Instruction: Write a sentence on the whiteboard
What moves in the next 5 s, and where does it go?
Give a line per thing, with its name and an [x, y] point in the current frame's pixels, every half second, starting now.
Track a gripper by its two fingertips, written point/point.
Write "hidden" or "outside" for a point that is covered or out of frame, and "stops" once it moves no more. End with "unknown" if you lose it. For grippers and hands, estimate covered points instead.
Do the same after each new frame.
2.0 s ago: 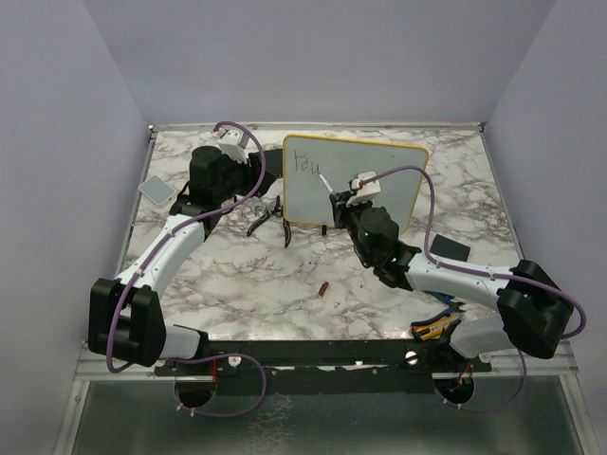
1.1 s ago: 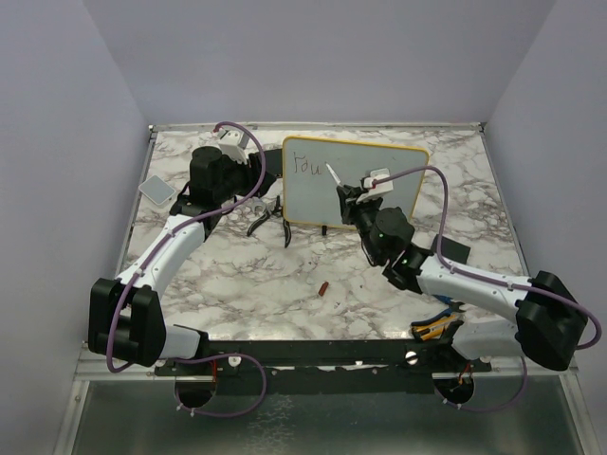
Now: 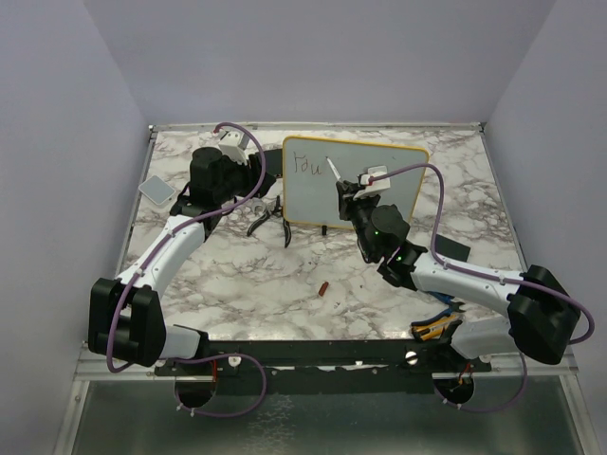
white marker pen: [337, 175] [337, 176] [336, 177] [336, 182] [341, 182] [340, 187] [341, 192] [345, 186] [347, 182] [351, 184] [347, 189]
robot's right gripper: [340, 181]/[343, 181] [340, 181]/[343, 181] [339, 184]/[342, 183] [338, 186]/[341, 186] [343, 188]/[346, 187] [343, 194]/[345, 193] [345, 197]/[347, 197] [348, 190]/[351, 190] [350, 186]/[353, 185] [353, 189]/[356, 189] [350, 195]/[352, 194]

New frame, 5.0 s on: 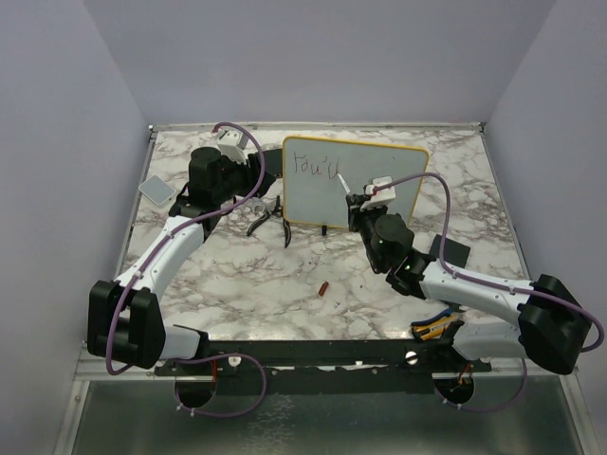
white marker pen: [347, 190] [351, 190] [352, 187] [350, 186] [346, 188] [345, 189] [347, 190] [354, 191] [365, 191] [372, 190] [370, 189]
robot's right gripper: [350, 195]/[352, 194] [354, 195]/[357, 194] [355, 192]/[358, 192] [351, 191]/[354, 190] [348, 193]/[351, 193] [348, 195]/[351, 194] [351, 196]/[354, 195] [355, 196]/[358, 196] [367, 198]/[369, 198] [374, 195]/[377, 195] [374, 195]/[376, 195]

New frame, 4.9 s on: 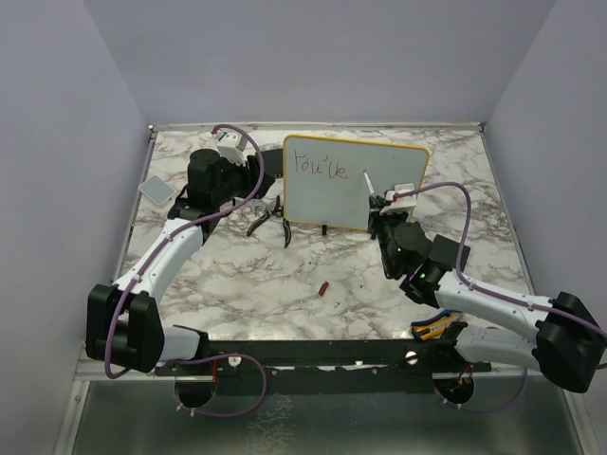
white marker pen: [371, 189] [368, 191] [371, 191] [373, 189] [372, 191] [363, 200] [364, 193] [380, 193] stops
robot's right gripper: [374, 195]/[376, 195] [371, 197]/[374, 196] [373, 197]/[376, 197] [376, 195]/[379, 194] [375, 197]/[378, 196] [366, 205]/[369, 205] [367, 199]/[369, 199] [382, 199]/[385, 199] stops

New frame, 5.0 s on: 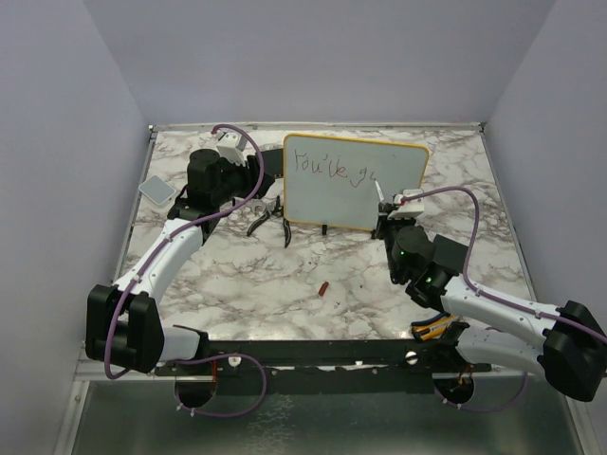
white marker pen: [381, 196] [383, 191] [384, 190] [385, 189] [385, 189] [395, 189] [395, 189] [396, 184] [394, 185] [387, 193] [387, 200]
robot's right gripper: [384, 202]/[387, 202] [385, 196]/[388, 196] [381, 195]/[384, 195] [387, 193]/[390, 193] [387, 195]/[390, 195] [397, 195]/[400, 196] [395, 194]/[398, 194] [398, 189]/[401, 189] [395, 191]/[397, 190] [389, 199]/[392, 199] [389, 206]/[391, 206]

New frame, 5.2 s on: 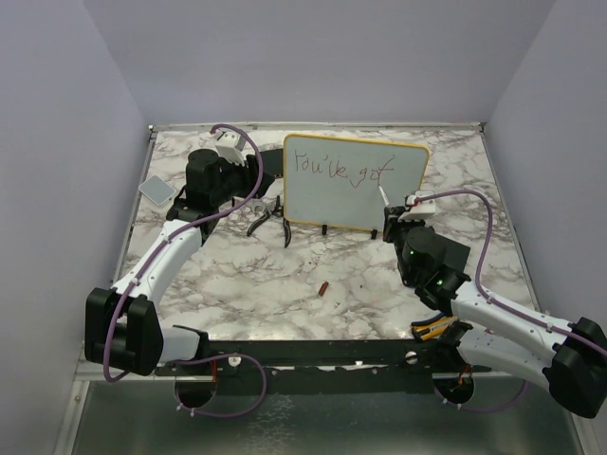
white marker pen: [387, 202] [394, 201] [400, 201] [382, 207] [337, 217] [320, 213] [323, 209] [329, 209] [328, 205] [326, 204] [325, 209]
robot's right gripper: [389, 207]/[392, 207] [394, 207]/[397, 208] [407, 203]/[410, 203] [382, 214]/[384, 213] [334, 229]/[336, 228] [319, 215]/[322, 214] [325, 213]/[328, 213] [333, 213]/[335, 212] [332, 210]/[334, 209] stops

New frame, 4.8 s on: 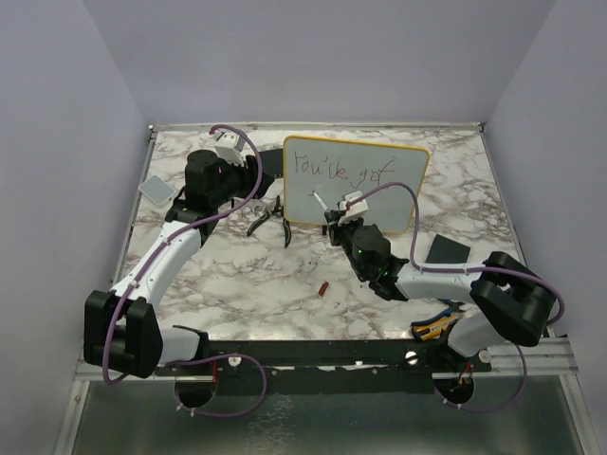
white marker pen: [325, 207] [325, 213] [327, 223] [332, 219] [336, 208] [337, 202] [333, 210] [333, 217] [334, 215] stops
robot's right gripper: [328, 211]/[330, 210] [328, 218]/[331, 217] [330, 226]/[332, 225] [333, 222]/[335, 222] [338, 212]/[340, 211] [338, 207]/[341, 206] [336, 213]/[338, 213] [333, 225]/[335, 224] [334, 224]/[336, 223] [338, 216]/[340, 216] [340, 217]/[342, 216]

